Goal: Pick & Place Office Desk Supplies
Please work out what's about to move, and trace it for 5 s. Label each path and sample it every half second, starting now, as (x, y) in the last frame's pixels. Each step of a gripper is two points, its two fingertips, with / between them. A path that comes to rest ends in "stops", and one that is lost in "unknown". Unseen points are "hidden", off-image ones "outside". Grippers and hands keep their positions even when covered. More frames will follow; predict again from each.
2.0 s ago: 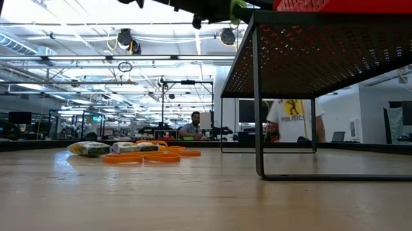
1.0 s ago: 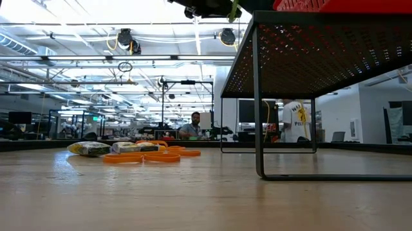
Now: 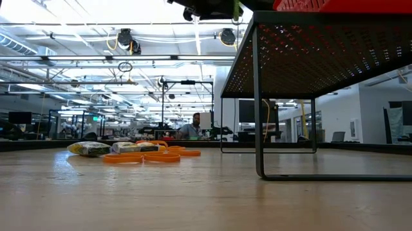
robot's left gripper: (235, 14)/(241, 11) (215, 5)/outside (207, 27)/(217, 17) (204, 12)/outside (202, 25)/(209, 10) (200, 32)/(207, 18) (188, 38)/(196, 25) (152, 97)/(166, 88) (131, 125)/(147, 116) (133, 146)/(150, 139) (142, 153)/(158, 145)
robot's right gripper: (234, 5)/(234, 5) (252, 0)/(252, 0) outside outside outside/(297, 4) outside/(301, 16) outside outside outside outside outside

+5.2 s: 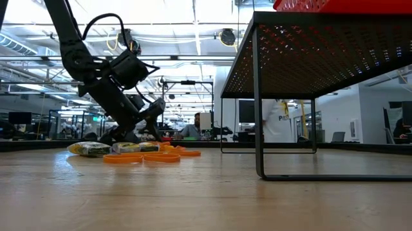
orange rubber band: (158, 145) (158, 144) (158, 140) (156, 144) (159, 116) (131, 134) (119, 142) (118, 142) (119, 142) (122, 140) (125, 137)
yellow rubber band: (162, 148) (161, 148) (157, 147) (159, 147) (163, 117) (138, 134) (130, 141) (135, 142) stops
robot's left gripper: (144, 153)/(160, 145) (147, 151)/(162, 142) (149, 149)/(154, 146) (154, 143)/(155, 143) (158, 111)/(158, 111) (123, 139)/(125, 138) (120, 140)/(128, 137) (124, 133)/(132, 130) (118, 135)/(123, 137) (121, 145)/(125, 147) (131, 138)/(132, 138)
robot's right gripper: outside outside outside outside outside/(301, 2) stops

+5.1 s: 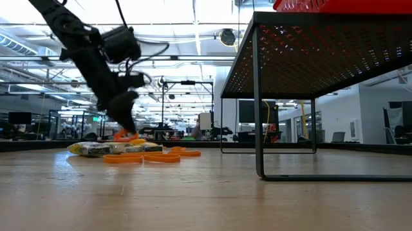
orange rubber band: (126, 136) (160, 80) (192, 17) hidden hidden hidden hidden hidden hidden hidden hidden
robot's left gripper: (136, 131)/(137, 131) (170, 72)/(171, 70) outside outside outside outside outside (211, 20)/(215, 2) (208, 37)/(214, 24) (203, 50)/(209, 38) (171, 80)/(182, 75)
robot's right gripper: outside/(301, 2) (308, 0)/(294, 12) outside/(266, 3) outside/(244, 5) outside outside outside (283, 5)/(281, 8) (297, 2)/(290, 9) outside/(286, 13) outside/(290, 3)

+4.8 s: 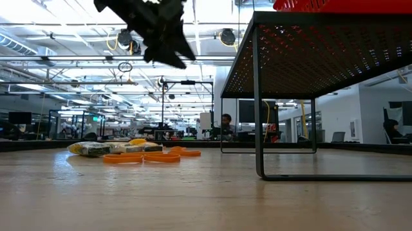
orange rubber band: (161, 151) (161, 151) (161, 151) (161, 151) (166, 131) (187, 71) (208, 19) (212, 3) (214, 2) (208, 4) (214, 4)
robot's left gripper: (187, 67)/(195, 58) (162, 107)/(175, 104) (152, 148)/(167, 149) (155, 154)/(162, 154) (169, 138)/(169, 138) (194, 63)/(194, 63) (212, 4)/(212, 3) outside outside outside outside
robot's right gripper: outside/(289, 5) outside/(291, 4) outside/(290, 4) outside/(287, 8) outside/(286, 9) outside/(282, 1) outside/(260, 3) outside/(237, 10) (216, 11)/(213, 22) (212, 17)/(211, 21) (212, 19)/(212, 19)

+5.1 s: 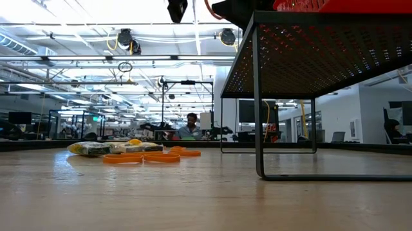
robot's left gripper: outside (203, 3)/outside (205, 21)/(208, 2) (207, 26)/(212, 6) (207, 26)/(212, 6) (207, 26)/(211, 6) (207, 26)/(211, 6) (205, 29)/(211, 12) (204, 31)/(211, 14) (179, 64)/(190, 56) (156, 117)/(171, 116)
robot's right gripper: (212, 20)/(212, 20) (234, 11)/(234, 11) (264, 38)/(264, 38) (268, 45)/(268, 46) (269, 45)/(270, 53) (272, 47)/(273, 55) (278, 60)/(280, 66) (276, 62)/(279, 69) (272, 62)/(276, 69) (268, 56)/(271, 63) (265, 54)/(269, 61)

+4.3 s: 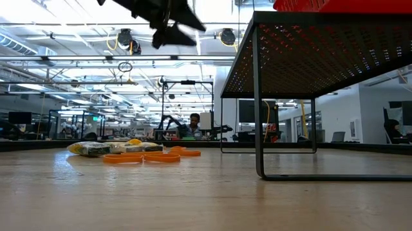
orange rubber band: hidden hidden hidden hidden hidden hidden (169, 123) (182, 95) (192, 71) (211, 40) (223, 18)
robot's left gripper: (197, 44)/(205, 30) (161, 95)/(175, 92) (146, 139)/(161, 141) (144, 154)/(159, 155) (147, 156)/(153, 156) (156, 153)/(156, 153) (171, 113)/(171, 113) (187, 78)/(187, 78) (192, 65)/(192, 65) (215, 20)/(215, 19) outside
robot's right gripper: (270, 59)/(273, 65) (265, 54)/(269, 61) (265, 54)/(269, 61) (265, 54)/(269, 61) (266, 61)/(269, 68) (264, 55)/(267, 63) (264, 39)/(267, 48) (259, 34)/(262, 44) (254, 29)/(255, 41) (248, 30)/(248, 42) (227, 20)/(225, 37)

